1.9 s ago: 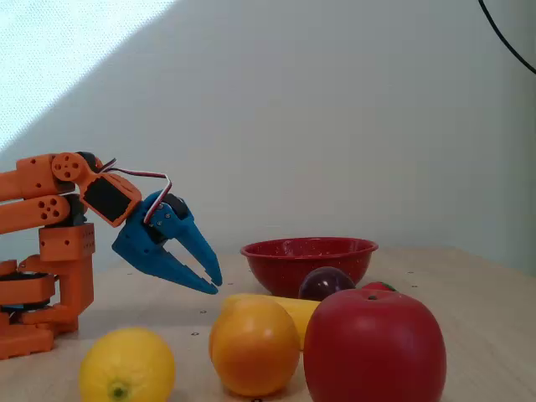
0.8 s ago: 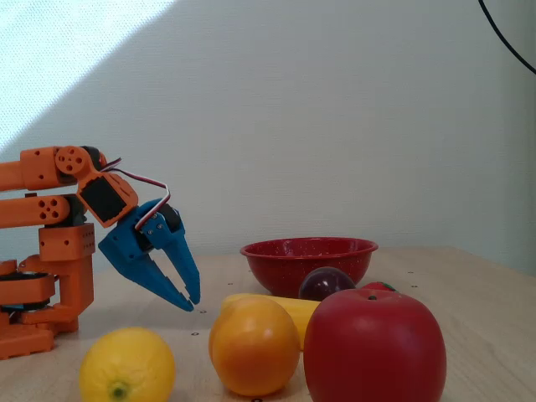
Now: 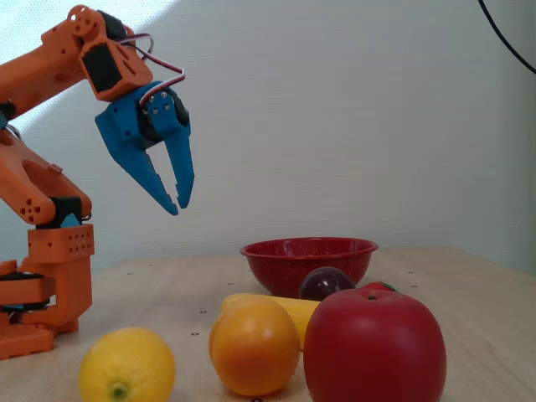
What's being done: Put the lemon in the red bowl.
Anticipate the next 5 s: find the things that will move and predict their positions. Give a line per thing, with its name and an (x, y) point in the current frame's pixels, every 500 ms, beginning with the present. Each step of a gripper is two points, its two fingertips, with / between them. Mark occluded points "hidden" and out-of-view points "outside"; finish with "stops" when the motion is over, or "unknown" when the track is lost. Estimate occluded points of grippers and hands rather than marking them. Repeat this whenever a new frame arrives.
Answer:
blue robot gripper: (176, 214)/(183, 207) (138, 221)/(149, 217) (110, 257)/(121, 255) (82, 284)/(187, 257) (49, 304)/(221, 246) (24, 321)/(212, 242) (27, 357)/(214, 281) (40, 388)/(228, 313) (57, 397)/(243, 331) (57, 400)/(242, 354) (66, 400)/(249, 360)

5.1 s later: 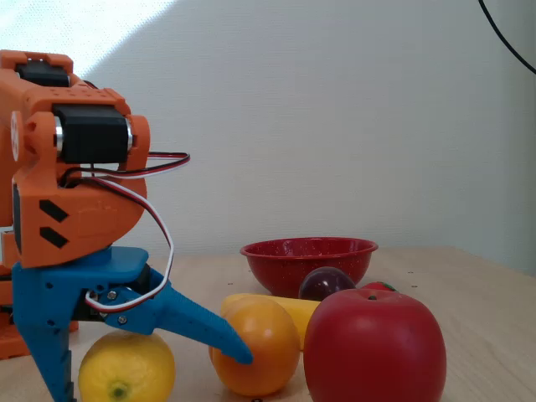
yellow lemon: (127, 373) (127, 373) (111, 376) (110, 364) (109, 352) (134, 324) (196, 272) (258, 220) (290, 202) (290, 233) (308, 257)
blue robot gripper: (69, 400)/(250, 360) (68, 400)/(216, 396) (67, 400)/(193, 400) (66, 388)/(185, 391) (64, 374)/(176, 380) (93, 345)/(191, 348) (168, 296)/(242, 283) (242, 246)/(293, 219) (282, 229)/(317, 194) (279, 243)/(307, 214) (287, 228)/(305, 210)

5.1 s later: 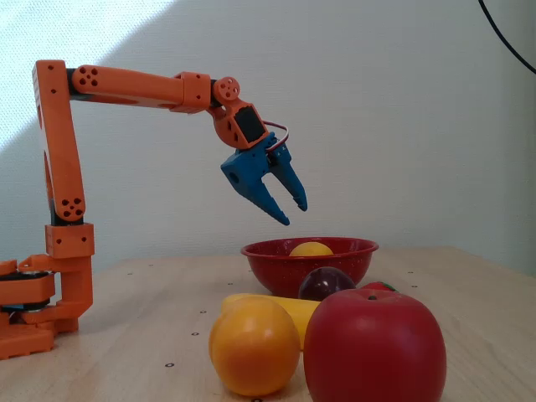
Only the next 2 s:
blue robot gripper: (288, 224)/(305, 209) (271, 201)/(276, 193) (226, 263)/(232, 255) (222, 275)/(227, 267) (218, 287)/(223, 279)

